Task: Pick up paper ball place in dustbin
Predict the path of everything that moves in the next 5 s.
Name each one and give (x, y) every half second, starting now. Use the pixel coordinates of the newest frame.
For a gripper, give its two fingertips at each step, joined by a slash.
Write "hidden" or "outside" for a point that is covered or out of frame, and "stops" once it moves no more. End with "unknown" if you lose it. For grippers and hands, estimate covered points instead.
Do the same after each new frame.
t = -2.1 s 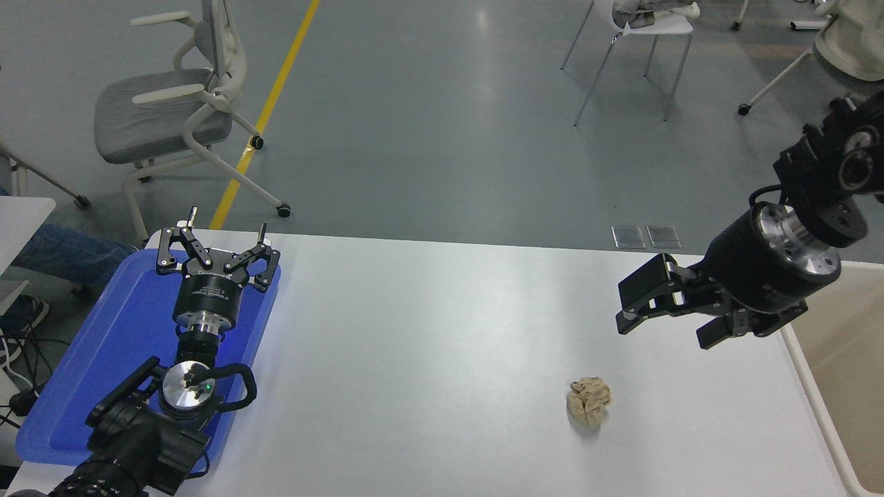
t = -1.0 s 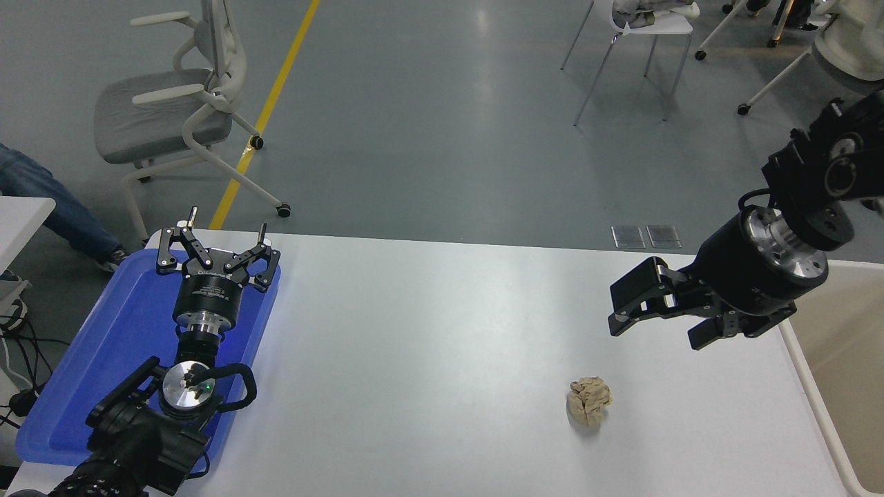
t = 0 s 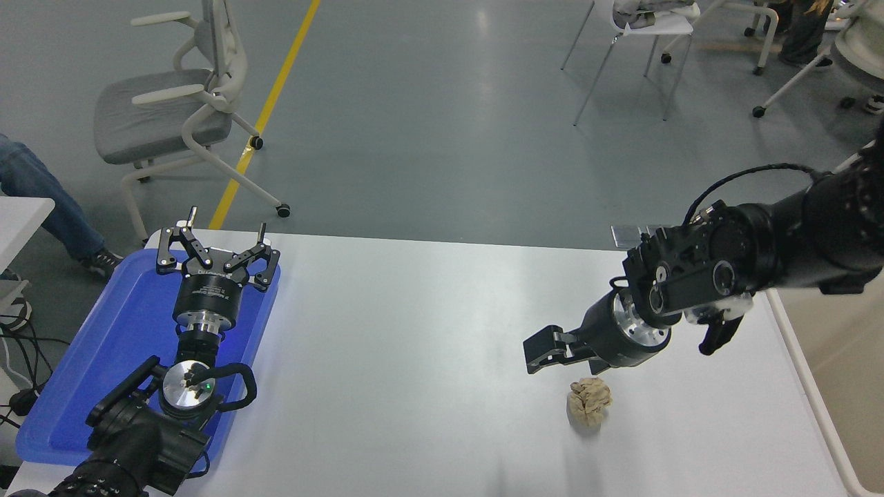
crumpled brown paper ball: (588, 402) (588, 402) (588, 402) (588, 402) (588, 402) (591, 404) (593, 399) (602, 366) (623, 319) (656, 285) (724, 281)
robot's right gripper: (537, 364)/(595, 366) (533, 385)/(587, 381) (561, 392)/(613, 385) (570, 393)/(621, 385) (574, 394)/(622, 388) (584, 398)/(606, 396) (593, 392)/(593, 392) (591, 359)/(591, 359) (621, 299)/(621, 299) (647, 264)/(647, 264) (714, 257)/(714, 257)

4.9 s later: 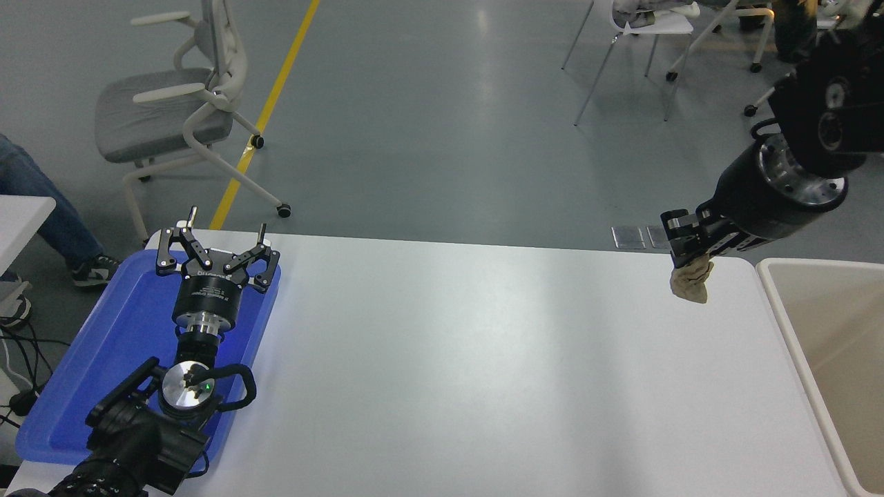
crumpled brown paper ball: (692, 279) (856, 291) hidden hidden hidden (847, 366) (837, 373) (830, 376) hidden hidden hidden
robot's right gripper: (691, 257)/(691, 257) (847, 270)/(847, 270) outside outside outside (862, 349)/(862, 349) (832, 350)/(877, 376) (832, 343)/outside (833, 291)/(871, 335) (813, 221)/(803, 271) (726, 174)/(690, 219)

